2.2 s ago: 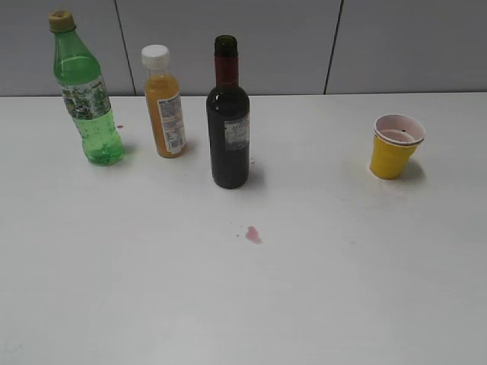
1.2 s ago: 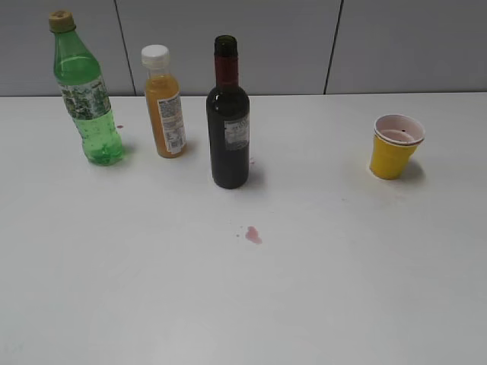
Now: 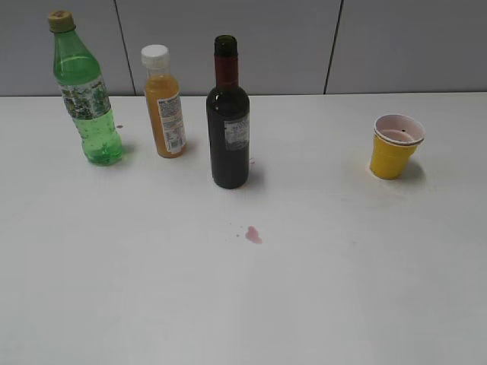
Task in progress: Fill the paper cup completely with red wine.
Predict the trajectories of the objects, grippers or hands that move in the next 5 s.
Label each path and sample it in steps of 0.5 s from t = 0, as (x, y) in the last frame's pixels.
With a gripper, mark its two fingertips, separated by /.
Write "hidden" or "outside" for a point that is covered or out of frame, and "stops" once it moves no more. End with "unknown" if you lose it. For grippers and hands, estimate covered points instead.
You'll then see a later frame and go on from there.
yellow paper cup: (396, 146) (396, 146) (396, 146) (396, 146) (396, 146) (397, 146) (397, 145) (398, 145) (390, 144) (365, 146) (309, 176)
robot's right gripper: outside outside (426, 131)/(477, 125) (397, 183)/(441, 177) (380, 189)/(420, 184) (373, 175)/(411, 171) (367, 161)/(403, 157) (366, 157)/(395, 154) (369, 158)/(392, 154) (331, 165)/(350, 149) (268, 214)/(277, 191)

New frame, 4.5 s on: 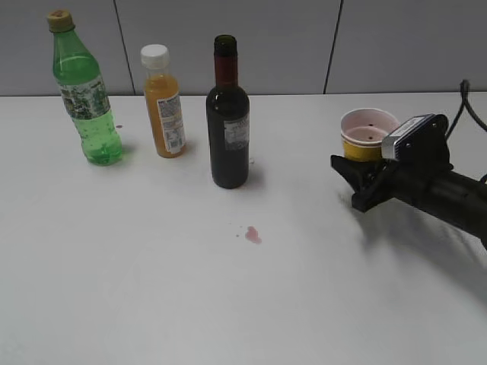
yellow paper cup: (368, 144) (312, 174) (256, 204) (226, 220) (228, 218) (231, 216) stops
robot's right gripper: (334, 164)/(354, 148) (271, 212)/(281, 191) (215, 251)/(217, 224) (204, 258)/(207, 225) (214, 251)/(219, 214) (250, 252)/(249, 214) (297, 210)/(300, 179) (409, 120)/(438, 93) (482, 70)/outside outside outside

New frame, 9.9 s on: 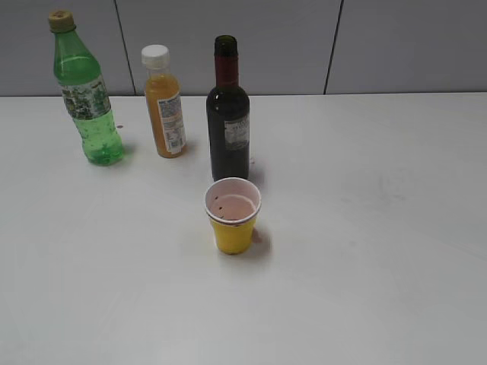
robot's left gripper: outside outside outside outside/(12, 56) (81, 55)/(124, 78) (137, 110)/(167, 136) (165, 110)/(196, 135) (198, 113)/(227, 135) (216, 119)/(245, 139) (230, 115)/(259, 134) (240, 116)/(266, 132)

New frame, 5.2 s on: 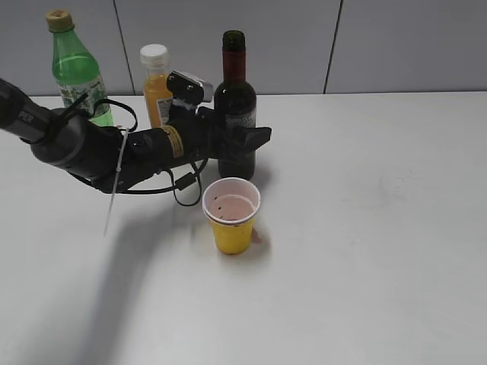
dark red wine bottle: (235, 115) (234, 114) (211, 102) (188, 91) (152, 89) (81, 114) (42, 120) (60, 125) (78, 131) (96, 139) (102, 140)
robot's left gripper: (241, 116)/(265, 131) (240, 115)/(264, 130) (232, 100)/(257, 116) (220, 63)/(247, 79) (157, 80)/(190, 98) (81, 110)/(122, 125) (33, 120)/(79, 130) (38, 118)/(86, 133) (53, 120)/(97, 148) (77, 124)/(110, 160) (85, 116)/(112, 155)

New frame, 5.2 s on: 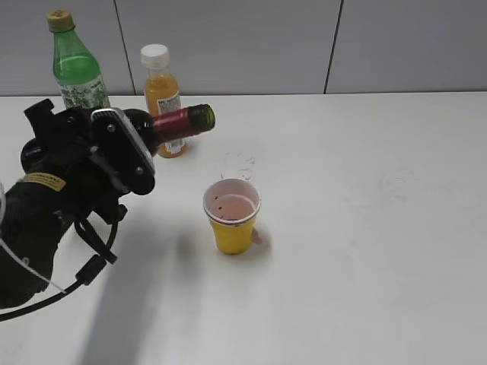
dark red wine bottle: (105, 140) (105, 142) (110, 151) (112, 154) (113, 154) (107, 152) (107, 151) (105, 151) stops
robot's left gripper: (90, 114)/(113, 153) (90, 112)/(108, 152) (99, 116)/(109, 155) (105, 120)/(110, 159) (106, 120)/(109, 159) (101, 119)/(105, 158) (99, 118)/(103, 157) (100, 118)/(102, 157) (96, 118)/(98, 157) stops

